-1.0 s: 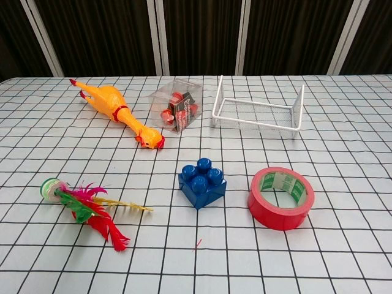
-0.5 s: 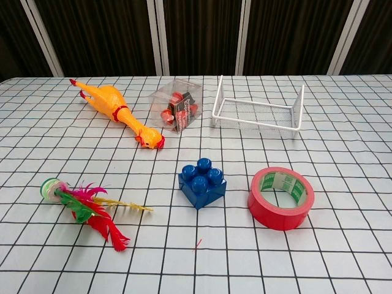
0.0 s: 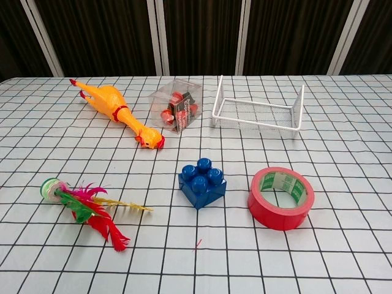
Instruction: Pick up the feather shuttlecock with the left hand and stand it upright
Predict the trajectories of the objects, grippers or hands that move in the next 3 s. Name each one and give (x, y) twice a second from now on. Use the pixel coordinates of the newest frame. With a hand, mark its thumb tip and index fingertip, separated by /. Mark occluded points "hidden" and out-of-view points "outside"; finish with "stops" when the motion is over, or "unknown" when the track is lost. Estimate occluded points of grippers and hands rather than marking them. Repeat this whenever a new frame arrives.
multicolored feather shuttlecock: (88, 208) (88, 208) (88, 208) (86, 214) (81, 166) (72, 156) (56, 154)
left robot hand: outside (51, 217)/(61, 200) (74, 219)/(77, 212) (72, 213)/(73, 211) (61, 157)/(62, 149) (56, 155)/(60, 139) outside

